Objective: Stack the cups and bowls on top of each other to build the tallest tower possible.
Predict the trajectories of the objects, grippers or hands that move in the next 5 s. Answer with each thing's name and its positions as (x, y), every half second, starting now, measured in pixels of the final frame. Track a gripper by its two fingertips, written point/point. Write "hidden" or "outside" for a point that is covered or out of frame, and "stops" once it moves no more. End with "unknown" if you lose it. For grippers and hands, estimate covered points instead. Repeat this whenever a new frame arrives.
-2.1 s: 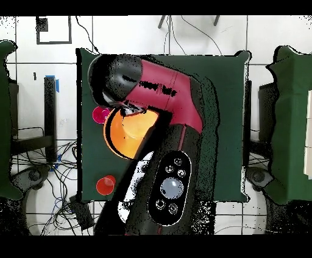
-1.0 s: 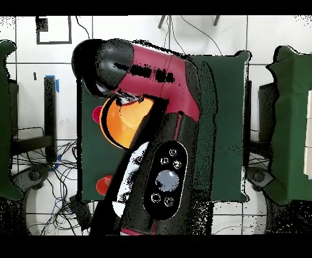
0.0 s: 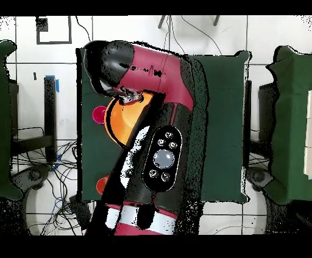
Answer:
gripper: (131, 96)/(131, 96) (132, 97)/(132, 97) (133, 98)/(133, 98) (133, 99)/(133, 99) (134, 99)/(134, 99) (133, 94)/(136, 104) (133, 93)/(137, 104) (133, 93)/(136, 103) (132, 89)/(135, 100) (128, 81)/(132, 93) (125, 69)/(130, 82)

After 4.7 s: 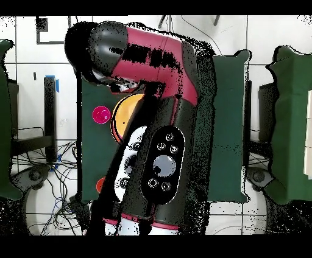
gripper: (126, 74)/(131, 86) (124, 66)/(129, 78) (124, 64)/(129, 75) (126, 68)/(130, 79) (126, 71)/(130, 81) (121, 65)/(126, 75) (116, 61)/(120, 72) (110, 54)/(115, 65) (101, 53)/(106, 64) (101, 63)/(105, 73) (102, 73)/(106, 83)

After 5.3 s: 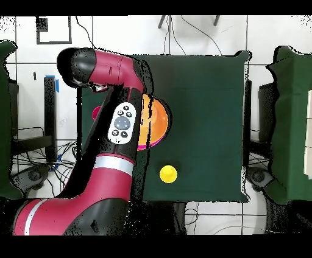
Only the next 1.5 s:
gripper: (101, 77)/(105, 87) (99, 82)/(103, 92) (100, 90)/(104, 99) (105, 98)/(108, 107)

